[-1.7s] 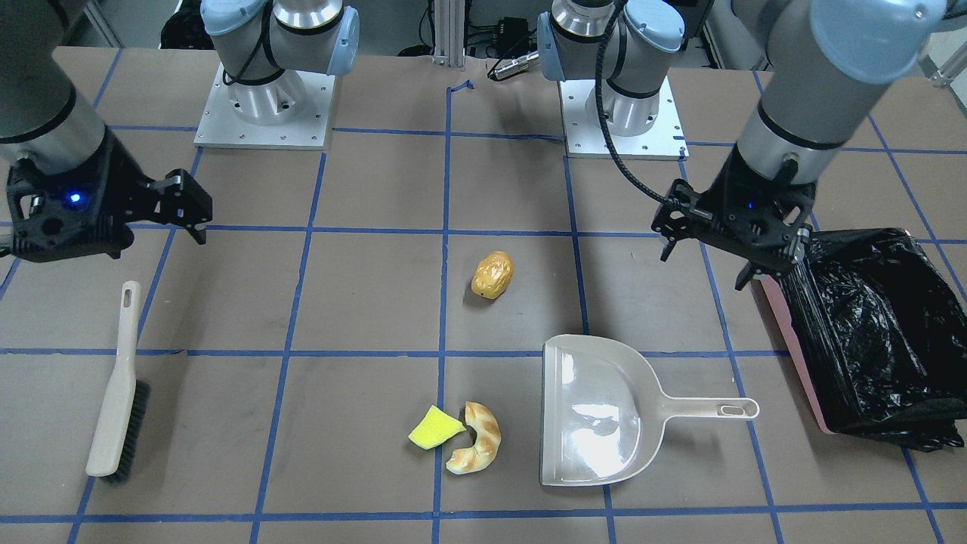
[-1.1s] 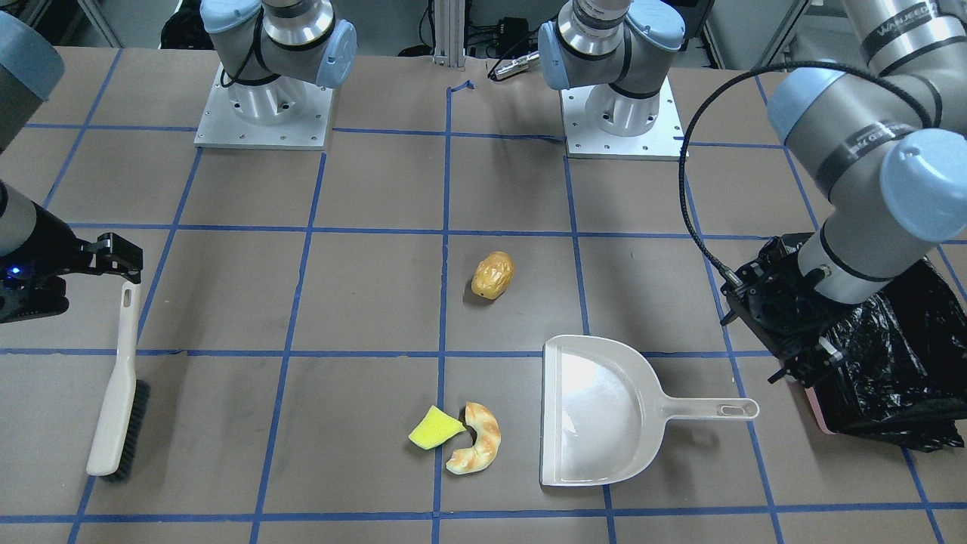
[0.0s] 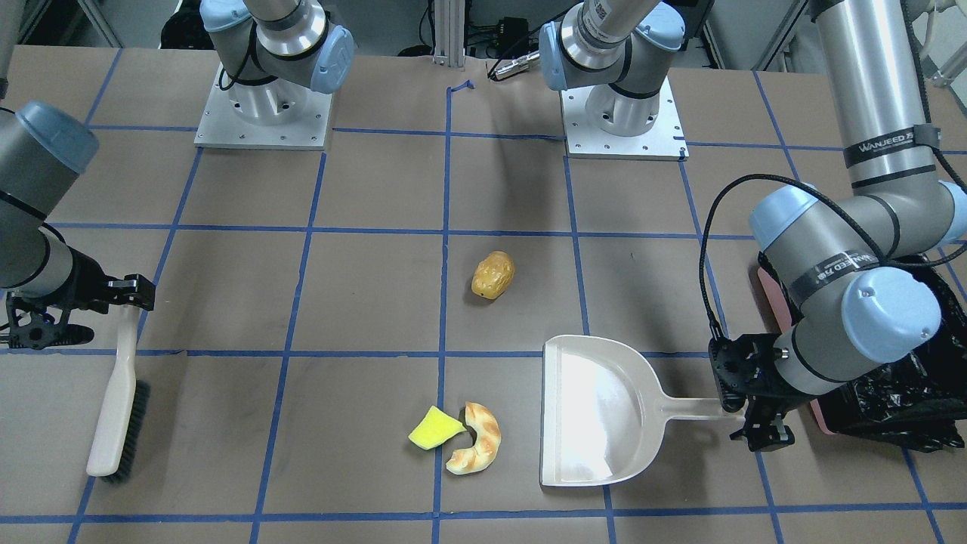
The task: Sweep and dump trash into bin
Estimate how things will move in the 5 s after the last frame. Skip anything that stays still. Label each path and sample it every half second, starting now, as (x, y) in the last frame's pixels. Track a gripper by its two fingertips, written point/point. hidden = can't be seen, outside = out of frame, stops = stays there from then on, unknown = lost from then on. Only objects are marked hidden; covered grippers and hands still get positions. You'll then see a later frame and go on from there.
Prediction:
white hand brush: (119, 388) (122, 393) (131, 398) (245, 401) (360, 404) (478, 404) (580, 395) (533, 396) (508, 395) (508, 390) (508, 386)
yellow sponge piece: (435, 429) (435, 429) (436, 429) (451, 426) (466, 424) (480, 415) (487, 392) (490, 396) (498, 399) (514, 401) (529, 402)
curved croissant: (476, 440) (476, 440) (476, 440) (486, 439) (496, 439) (503, 437) (505, 431) (504, 430) (507, 431) (515, 434) (524, 438)
robot's left gripper: (733, 434)/(721, 383) (726, 427)/(718, 395) (724, 420)/(718, 399) (722, 419)/(717, 397) (718, 416)/(713, 395) stops
robot's right gripper: (152, 304)/(106, 307) (135, 307)/(118, 308) (158, 307)/(140, 307) (257, 301)/(238, 300) (386, 309)/(370, 307) (476, 313)/(461, 313) (571, 295)/(555, 297) (551, 283)/(535, 285) (462, 291)/(445, 290) (453, 286)/(437, 284) (509, 283)/(494, 282)

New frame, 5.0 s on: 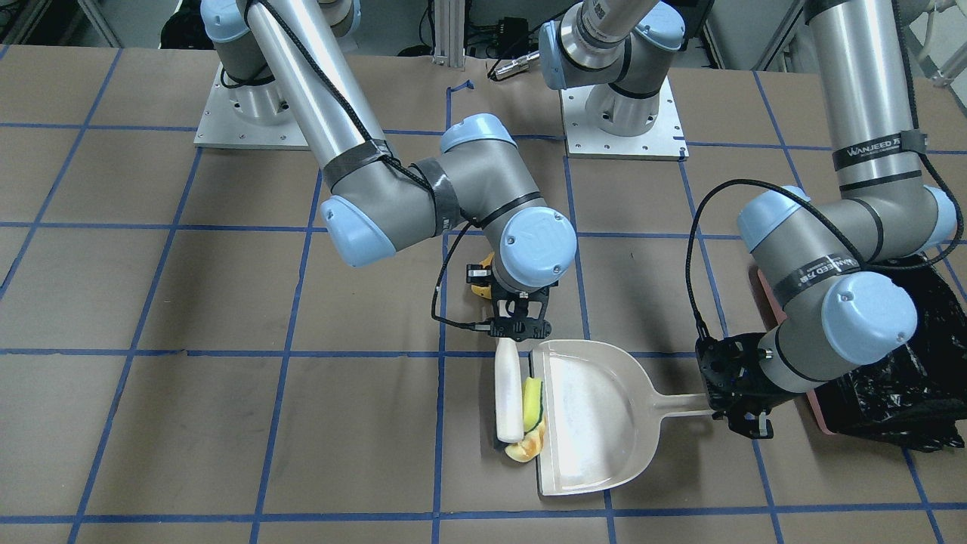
white hand brush: (508, 385) (565, 381) (511, 332) (444, 276) (412, 248) (400, 235) (390, 224) (393, 228) (399, 230) (406, 232) (412, 234)
white dustpan: (610, 414) (610, 414) (610, 398) (610, 380) (603, 353) (593, 321) (583, 293) stops
yellow sponge piece: (530, 402) (605, 382) (615, 366) (616, 350) (611, 325) (602, 295) (594, 269) stops
curved croissant: (524, 438) (599, 434) (604, 419) (601, 402) (593, 375) (583, 342) (574, 314) stops
robot's left gripper: (715, 414)/(710, 394) (715, 414)/(710, 393) (716, 413)/(711, 392) (716, 393)/(713, 373) (712, 356)/(710, 336) (688, 313)/(687, 295) (681, 303)/(680, 285) stops
robot's right gripper: (513, 282)/(498, 282) (564, 273)/(548, 274) (525, 250)/(508, 249) (462, 182)/(446, 179) (423, 152)/(408, 148) (425, 148)/(411, 143) (428, 152)/(415, 147) (430, 156)/(417, 151) (431, 158)/(418, 152) (433, 159)/(419, 154) (450, 163)/(437, 158)

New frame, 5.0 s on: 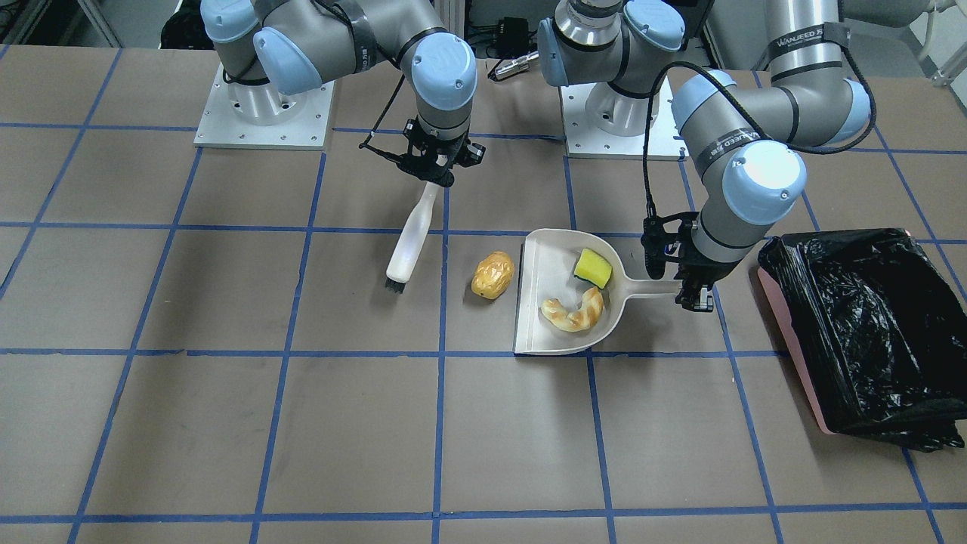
white hand brush: (413, 234) (468, 267) (506, 287) (533, 300) (502, 268) (466, 232) (440, 204) (478, 225) (498, 241) (496, 252) (495, 262)
golden potato-like lump: (493, 275) (505, 276) (507, 270) (503, 259) (500, 247) (496, 234) (495, 227) (512, 248) (526, 269) (535, 288) (544, 307)
robot's right gripper: (451, 165)/(438, 159) (490, 193)/(477, 189) (549, 215)/(535, 212) (553, 221)/(539, 218) (518, 207)/(504, 204) (472, 153)/(459, 147) (491, 141)/(480, 134) (529, 165)/(518, 159) (554, 184)/(542, 179) (555, 198)/(542, 195) (530, 194)/(516, 190)

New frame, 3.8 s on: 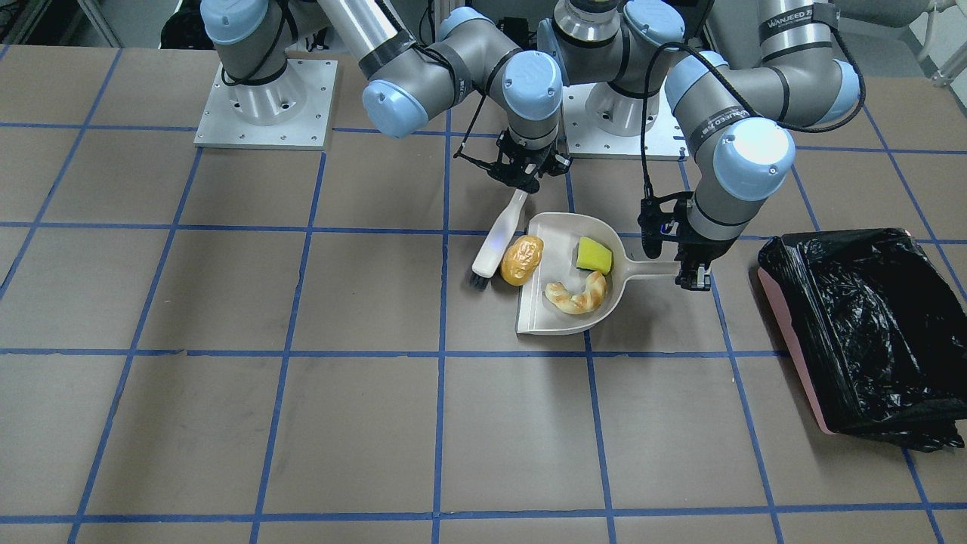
white hand brush: (499, 236) (497, 247) (495, 257) (469, 274) (351, 313) (232, 352) (127, 387) (107, 399) stops
white dustpan: (585, 274) (584, 279) (583, 284) (596, 290) (662, 297) (728, 304) (797, 306) (883, 276) (933, 258) (951, 258) (949, 268)
yellow sponge piece: (594, 255) (589, 260) (584, 264) (593, 268) (653, 271) (714, 274) (778, 273) (862, 246) (922, 232) (914, 256) (865, 303)
curved croissant: (577, 296) (580, 304) (583, 311) (600, 318) (672, 323) (744, 327) (820, 327) (911, 296) hidden hidden (867, 358)
golden potato-like lump: (521, 260) (530, 279) (540, 298) (563, 315) (638, 323) (713, 331) (790, 334) (879, 303) (926, 288) hidden hidden
robot's left gripper: (679, 281)/(678, 264) (680, 282)/(679, 264) (676, 290)/(675, 272) (677, 294)/(674, 277) (708, 298)/(702, 280) (800, 287)/(790, 269) (908, 261)/(892, 243) outside outside outside outside
robot's right gripper: (541, 173)/(529, 168) (562, 194)/(549, 190) (541, 197)/(528, 193) (507, 200)/(493, 196) (424, 208)/(408, 205) (286, 247)/(268, 246) (163, 298)/(145, 298) (145, 312)/(127, 312) stops

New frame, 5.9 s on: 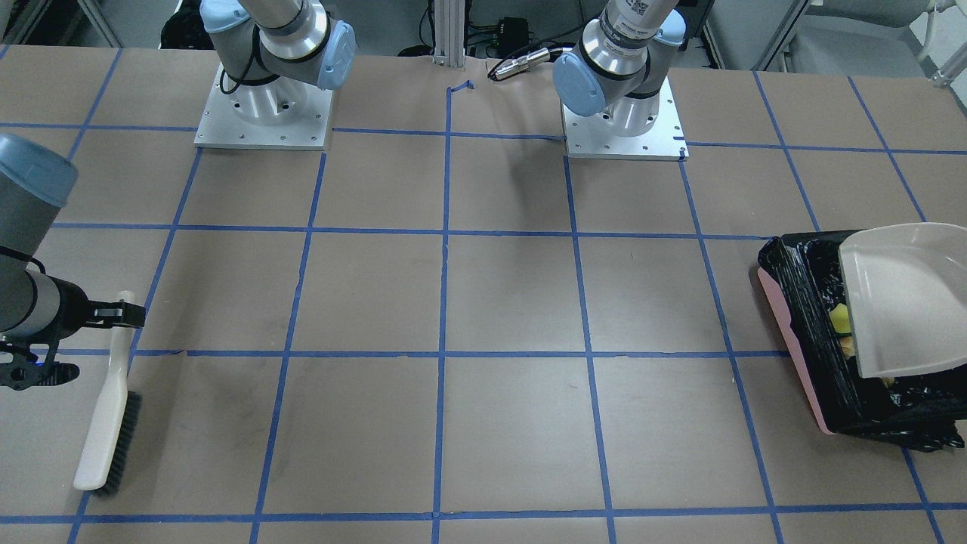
white dustpan: (917, 299) (818, 343) (719, 386) (662, 409) (650, 412) (638, 415) stops
robot's left gripper: outside outside (852, 398)/(843, 375) (764, 423)/(759, 400) (746, 427)/(743, 406) (739, 431)/(735, 406) (729, 439)/(716, 394) (705, 431)/(684, 385) (682, 413)/(651, 366) (657, 389)/(615, 344) (655, 375)/(606, 334)
robot's right gripper: (136, 321)/(85, 320) (108, 317)/(37, 314) (109, 304)/(33, 303) (117, 301)/(41, 300) stops

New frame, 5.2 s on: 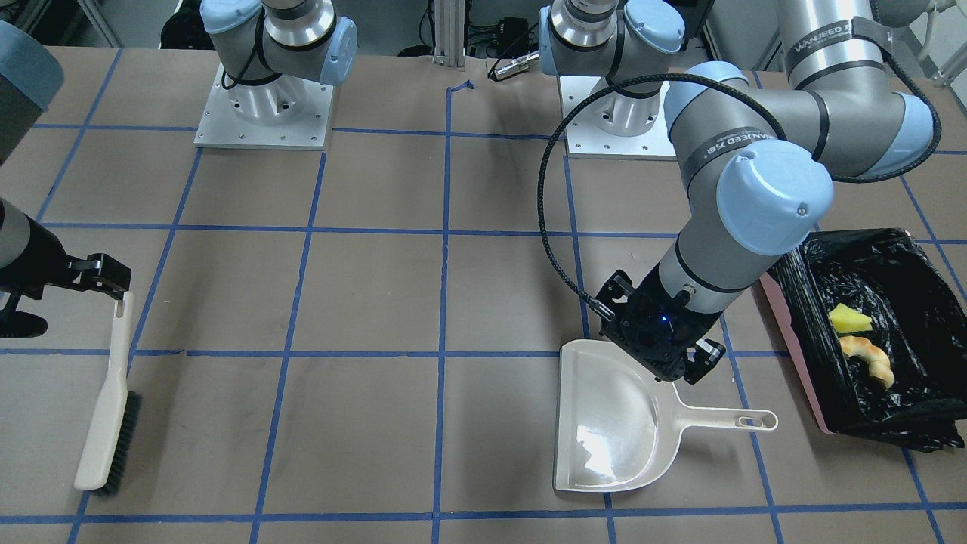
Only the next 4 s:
robot's left gripper: (656, 374)/(605, 333) (656, 373)/(605, 334) (656, 375)/(605, 335) (656, 375)/(606, 335) (657, 374)/(606, 334) (658, 370)/(604, 335) (677, 318)/(609, 293) (689, 238)/(616, 226) (692, 212)/(619, 203)
robot's right gripper: (119, 293)/(43, 292) (119, 293)/(43, 292) (119, 293)/(44, 292) (119, 293)/(44, 293) (119, 293)/(44, 293) (120, 293)/(44, 293) (122, 294)/(47, 293) (107, 274)/(27, 273) (117, 213)/(30, 209)

